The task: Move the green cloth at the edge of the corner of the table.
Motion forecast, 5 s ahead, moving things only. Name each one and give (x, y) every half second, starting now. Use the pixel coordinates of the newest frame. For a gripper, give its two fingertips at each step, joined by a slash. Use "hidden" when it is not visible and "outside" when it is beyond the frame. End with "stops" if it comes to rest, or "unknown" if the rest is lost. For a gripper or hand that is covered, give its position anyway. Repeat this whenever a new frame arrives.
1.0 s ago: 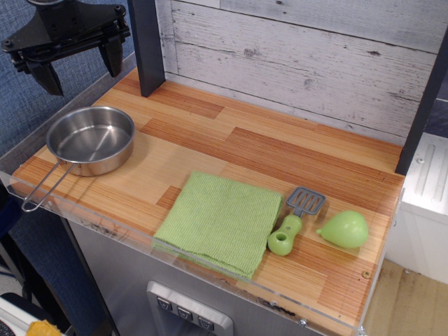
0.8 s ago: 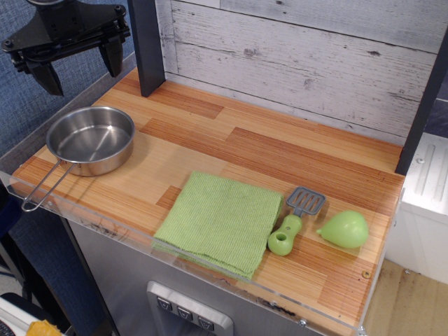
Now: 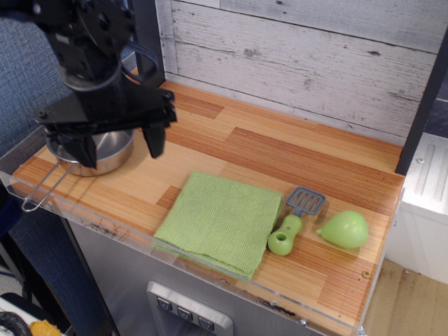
green cloth: (220, 223) (220, 223) (220, 223) (220, 222) (222, 219) (234, 194) (241, 160) (234, 137) (215, 131) (210, 134) (208, 135)
black robot gripper: (91, 168)/(157, 157) (118, 211)/(183, 207) (144, 239)/(206, 242) (160, 233)/(218, 234) (165, 230)/(218, 230) (179, 206)/(231, 205) (191, 174)/(239, 170) (187, 151)/(232, 147) (169, 144)/(214, 139) (164, 147)/(209, 142) (160, 96)/(211, 85)

